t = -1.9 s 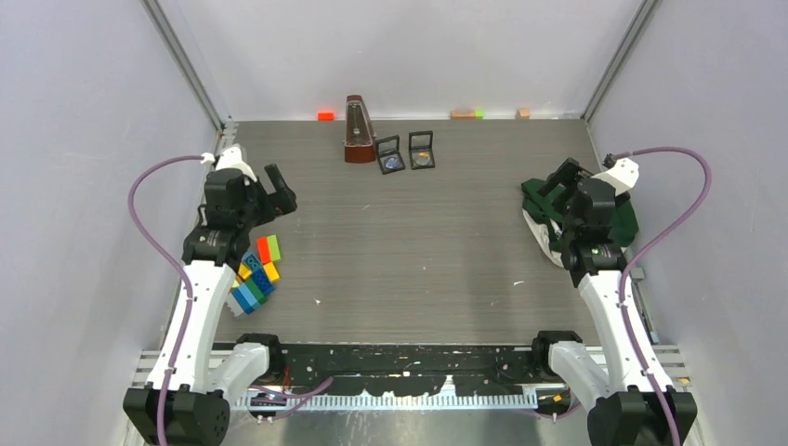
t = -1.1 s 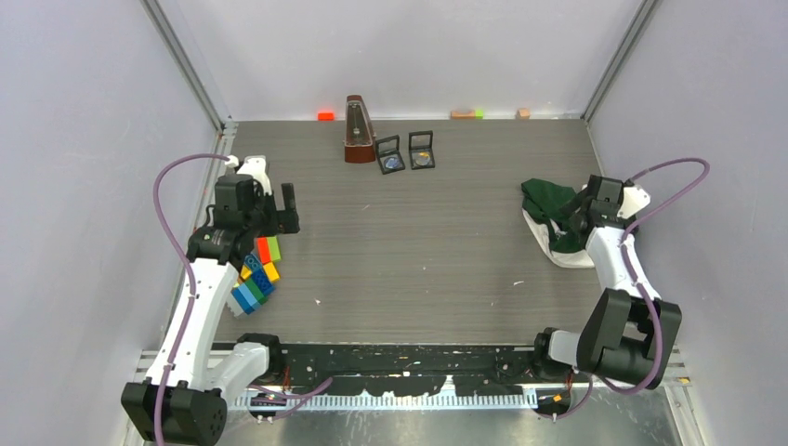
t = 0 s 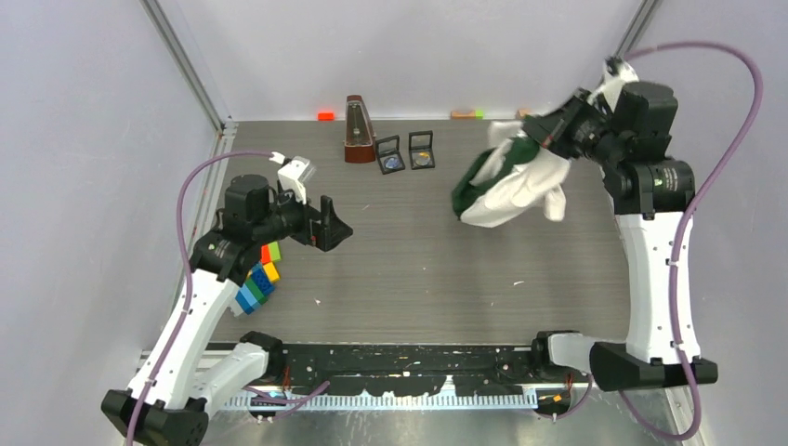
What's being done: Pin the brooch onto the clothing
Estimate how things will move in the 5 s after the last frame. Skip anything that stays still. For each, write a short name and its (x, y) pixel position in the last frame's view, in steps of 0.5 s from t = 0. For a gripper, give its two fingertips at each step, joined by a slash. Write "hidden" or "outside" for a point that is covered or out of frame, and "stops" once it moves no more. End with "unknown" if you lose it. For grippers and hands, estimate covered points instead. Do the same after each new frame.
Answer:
green and white shirt: (511, 180) (426, 219) (426, 257) (426, 274) (426, 274) (427, 271) (438, 227) (463, 199) (471, 199) (493, 158) (494, 154)
robot's left gripper: (323, 215)/(352, 229) (340, 219)/(359, 238) (369, 271)/(394, 279) (398, 281)/(423, 284) (406, 271)/(427, 272) (411, 274)/(412, 274) (345, 208)/(346, 208) (287, 195)/(289, 195) (285, 160)/(287, 160) (344, 132)/(345, 132) (338, 51)/(339, 52)
robot's right gripper: (526, 126)/(526, 126) (466, 153)/(477, 157) (467, 255)/(488, 261) (473, 246)/(492, 251) (469, 251)/(482, 253) (481, 247)/(481, 247) (518, 169)/(518, 169) (574, 102)/(574, 102) (592, 92)/(593, 92) (595, 99)/(595, 100) (692, 30)/(692, 30)

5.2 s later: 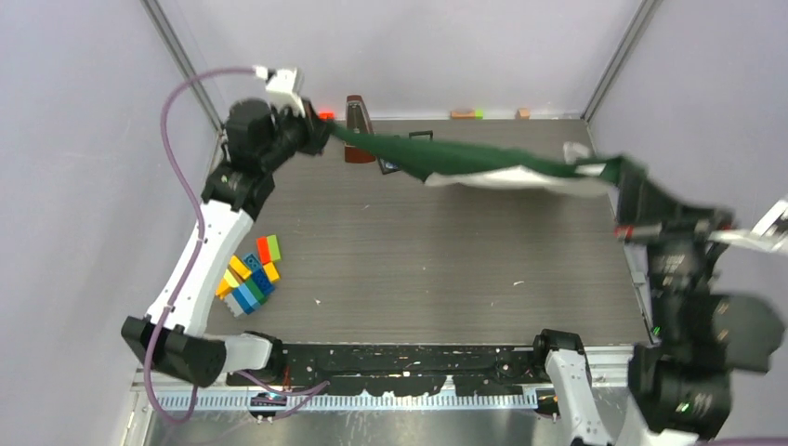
green and white shirt: (486, 166) (486, 216) (486, 256) (486, 256) (486, 256) (485, 253) (478, 240) (468, 227) (463, 222) stops
robot's left gripper: (331, 123)/(332, 123) (303, 231)/(334, 227) (316, 258)/(347, 252) (315, 275)/(346, 267) (334, 276)/(340, 274) (322, 237)/(323, 237) (326, 187)/(327, 187) (325, 149)/(326, 149) (308, 138)/(325, 129) (299, 162)/(324, 150) (297, 204)/(324, 194)
robot's right gripper: (630, 157)/(631, 157) (558, 240)/(574, 269) (533, 228)/(554, 255) (536, 220)/(560, 241) (542, 224)/(558, 236) (557, 230)/(557, 230) (570, 235)/(570, 235) (561, 239)/(561, 239) (556, 231)/(564, 238) (508, 203)/(532, 217) (477, 223)/(496, 232)

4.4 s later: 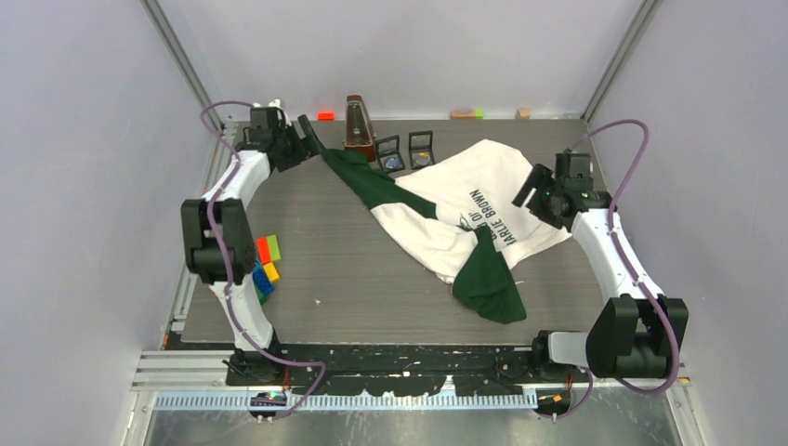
green and white shirt: (461, 221) (461, 221) (461, 221) (465, 224) (445, 240) (435, 246) (433, 246) (431, 246) (413, 245) (404, 234) (401, 232)
robot's left gripper: (300, 161)/(324, 149) (300, 200)/(327, 189) (287, 214)/(315, 208) (277, 211)/(303, 206) (274, 211)/(302, 207) (303, 233)/(333, 227) (332, 237)/(357, 234) (347, 236)/(350, 236) (320, 228)/(321, 228) (308, 198)/(315, 195) (304, 196)/(335, 193)
robot's right gripper: (516, 203)/(541, 217) (477, 221)/(497, 231) (475, 230)/(476, 230) (406, 264)/(406, 264) (350, 336)/(354, 333) (368, 273)/(392, 262) (436, 230)/(462, 233) (451, 227)/(476, 233) (460, 222)/(486, 232) (466, 224)/(492, 233) (495, 221)/(524, 232)

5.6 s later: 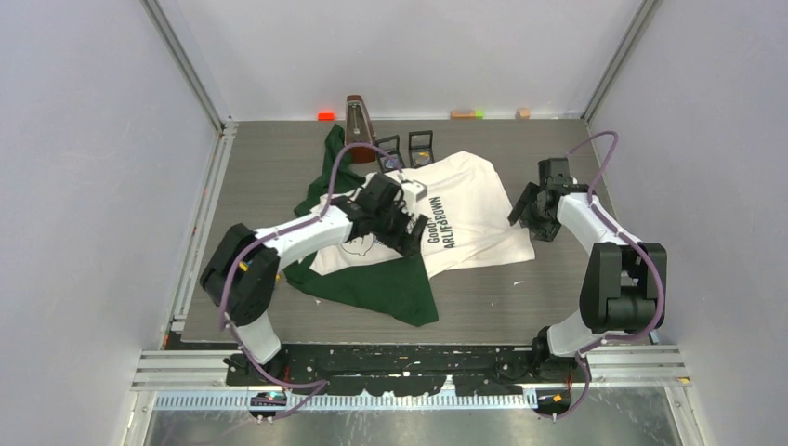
green and white shirt: (401, 232) (401, 232) (401, 232) (401, 232) (399, 234) (395, 242) (394, 245) stops
robot's left gripper: (397, 237)/(419, 251) (413, 254)/(425, 265) (420, 256)/(422, 259) (407, 262)/(407, 262) (372, 288)/(373, 289) (337, 345)/(349, 350) (350, 298)/(380, 308) (335, 224)/(368, 218) (327, 226)/(357, 218) (322, 230)/(350, 219) (321, 228)/(348, 218)
robot's right gripper: (514, 224)/(536, 237) (520, 223)/(541, 236) (518, 226)/(538, 239) (522, 235)/(523, 235) (519, 239)/(519, 239) (492, 240)/(500, 245) (492, 235)/(508, 243) (492, 236)/(503, 242) (494, 241)/(503, 247) (506, 247)/(506, 247) (514, 289)/(514, 289)

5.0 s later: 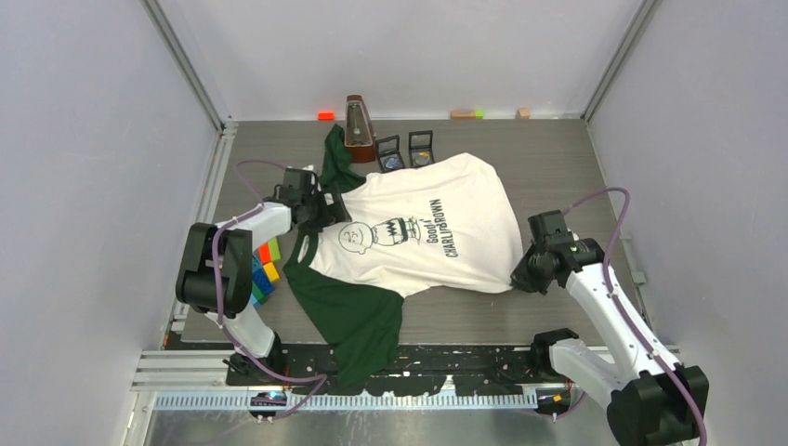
robot's left gripper: (321, 228)/(348, 218) (317, 226)/(346, 216) (343, 263)/(374, 261) (343, 296)/(374, 294) (344, 301)/(374, 297) (336, 319)/(367, 313) (337, 262)/(368, 255) (297, 216)/(327, 205) (283, 219)/(314, 208) stops
robot's right gripper: (514, 285)/(514, 285) (503, 305)/(520, 316) (472, 234)/(494, 245) (462, 212)/(481, 222) (469, 203)/(486, 215) (470, 198)/(488, 211) (465, 190)/(485, 198) (428, 164)/(443, 168) (405, 159)/(413, 164) (395, 156)/(400, 162) (396, 158)/(401, 162)

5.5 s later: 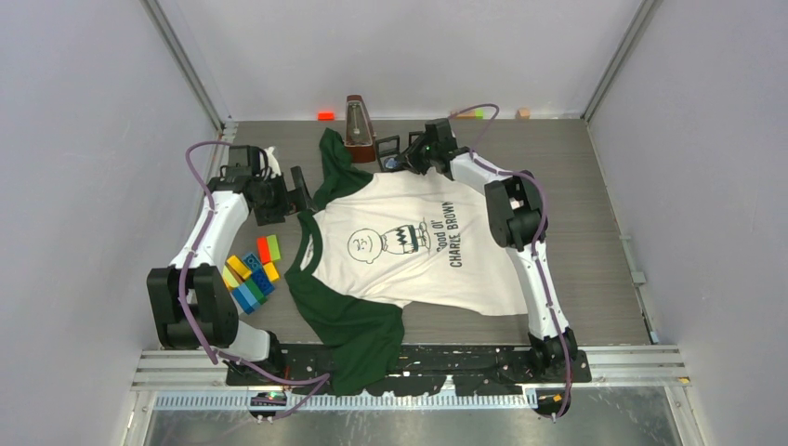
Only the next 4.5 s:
round blue brooch: (392, 163) (389, 162) (386, 161) (387, 166) (391, 175) (379, 211) hidden hidden hidden hidden
robot's left gripper: (285, 219)/(315, 208) (285, 219)/(316, 208) (286, 219)/(317, 208) (288, 217)/(318, 207) (316, 217)/(335, 200) (353, 235)/(365, 209) (359, 240)/(369, 214) (364, 235)/(368, 224) (367, 233)/(368, 232) (362, 228)/(362, 227)
robot's right gripper: (395, 160)/(400, 165) (393, 162)/(396, 166) (392, 160)/(392, 160) (393, 161)/(393, 161) (402, 164)/(402, 164) (386, 210)/(386, 210) (375, 230)/(375, 230) (372, 237)/(372, 237) (369, 239)/(369, 239) (373, 243)/(393, 219)

